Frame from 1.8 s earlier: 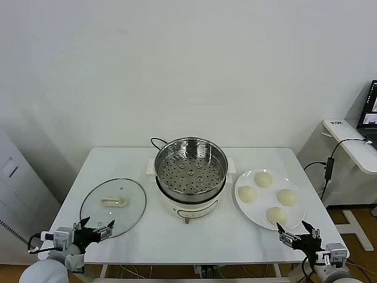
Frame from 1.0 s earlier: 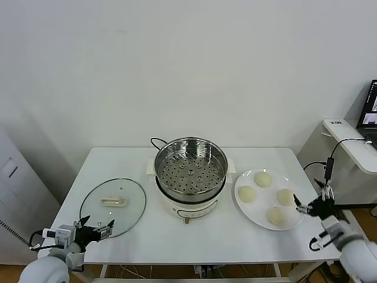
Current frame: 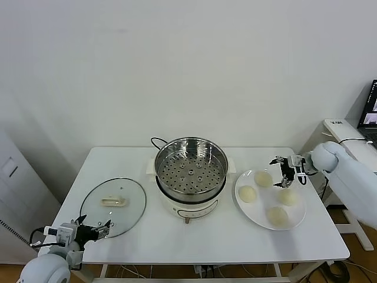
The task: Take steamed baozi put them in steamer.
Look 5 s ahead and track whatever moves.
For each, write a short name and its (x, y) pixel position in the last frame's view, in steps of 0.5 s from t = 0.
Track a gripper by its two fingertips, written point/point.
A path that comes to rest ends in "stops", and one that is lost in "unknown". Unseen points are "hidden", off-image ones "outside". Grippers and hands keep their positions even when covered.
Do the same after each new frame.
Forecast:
white baozi: (263, 179) (263, 179) (262, 176) (258, 161) (253, 146) (216, 135) (197, 146) (193, 152) (190, 156) stops
robot's right gripper: (271, 167)/(275, 186) (267, 171)/(272, 190) (264, 174)/(267, 187) (263, 170)/(266, 180) (248, 137)/(253, 148) (209, 132)/(219, 141) (194, 145)/(204, 151) (187, 154)/(198, 159) (184, 151)/(202, 158) (213, 140)/(232, 152) (252, 154)/(264, 173)

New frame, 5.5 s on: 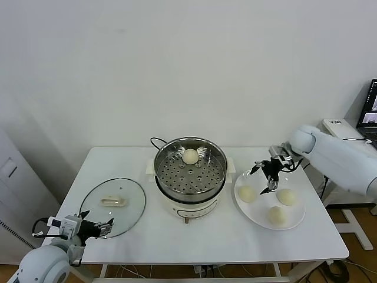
white baozi: (247, 194) (247, 194) (247, 194) (248, 183) (244, 165) (214, 162) (184, 159) (178, 162) (176, 166) (173, 170) (173, 170)
robot's right gripper: (253, 177)/(261, 196) (250, 185)/(256, 202) (246, 190)/(249, 200) (252, 180)/(255, 189) (244, 151)/(246, 161) (208, 143)/(208, 152) (184, 155)/(184, 164) (177, 166)/(177, 175) (179, 158)/(178, 176) (222, 147)/(225, 165) (267, 172)/(274, 191)

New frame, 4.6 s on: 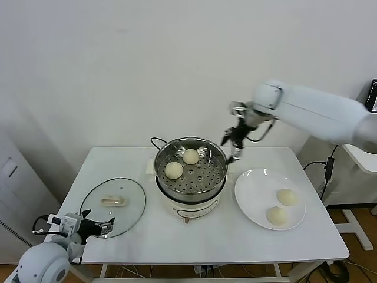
white baozi: (277, 216) (277, 216) (277, 216) (277, 216) (277, 215) (259, 179) (223, 160) (194, 164) (191, 177) (188, 186) (188, 186)
robot's right gripper: (229, 149)/(233, 167) (269, 176)/(277, 195) (277, 199)/(286, 219) (275, 207)/(282, 226) (277, 213)/(282, 223) (263, 175)/(268, 185) (212, 148)/(221, 156) (187, 170)/(199, 174) (184, 188)/(196, 189) (180, 184)/(202, 187) (218, 154)/(240, 163)

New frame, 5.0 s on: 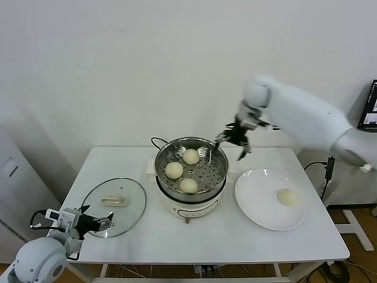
white baozi: (287, 197) (287, 197) (287, 197) (287, 197) (286, 197) (278, 180) (261, 157) (232, 147) (215, 154) (210, 164) (208, 169)
robot's right gripper: (218, 154)/(240, 163) (265, 157)/(280, 174) (280, 175)/(292, 193) (285, 185)/(296, 203) (285, 191)/(293, 204) (285, 187)/(290, 196) (264, 153)/(267, 163) (235, 143)/(237, 152) (217, 149)/(218, 158) (213, 162)/(214, 171) (210, 160)/(211, 176)

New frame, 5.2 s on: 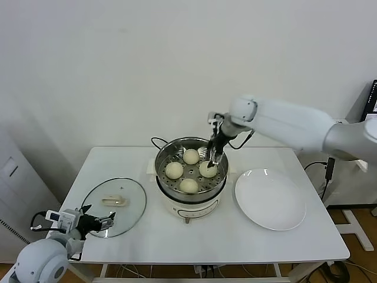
glass lid with cream handle: (113, 208) (113, 208) (113, 208) (113, 208) (113, 208) (113, 208) (113, 208) (109, 197) (104, 186) (106, 176) (130, 168)
robot's left gripper: (91, 208)/(113, 214) (88, 205)/(111, 212) (78, 194)/(100, 204) (78, 181)/(93, 196) (97, 189)/(103, 203) (105, 192)/(108, 205) (110, 187)/(112, 200) (110, 186)/(111, 192) (107, 183)/(107, 184) (101, 161)/(101, 162) (117, 145)/(117, 146)
robot's right gripper: (211, 152)/(211, 170) (226, 119)/(217, 134) (265, 117)/(247, 124) (297, 146)/(277, 148) (307, 163)/(285, 163) (306, 172)/(285, 171) (304, 174)/(284, 174) (304, 175)/(283, 175) (302, 173)/(281, 173) (302, 169)/(281, 170) (306, 167)/(285, 168)

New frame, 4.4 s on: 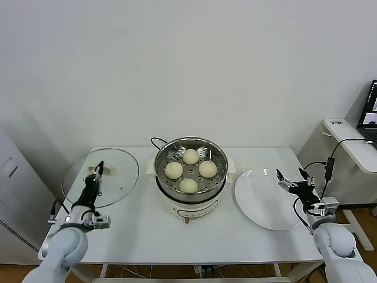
glass lid with cream handle: (101, 178) (125, 169) (150, 161) (170, 157) (184, 159) (190, 162) stops
robot's left gripper: (102, 166)/(103, 167) (111, 147)/(111, 148) (145, 141)/(145, 142) (170, 139)/(170, 140) (184, 140)/(184, 142) (190, 143)/(190, 144) (192, 146)/(192, 147) (192, 147)/(192, 148) (190, 149)/(190, 152) (176, 148)/(184, 161) (136, 135)/(159, 147)

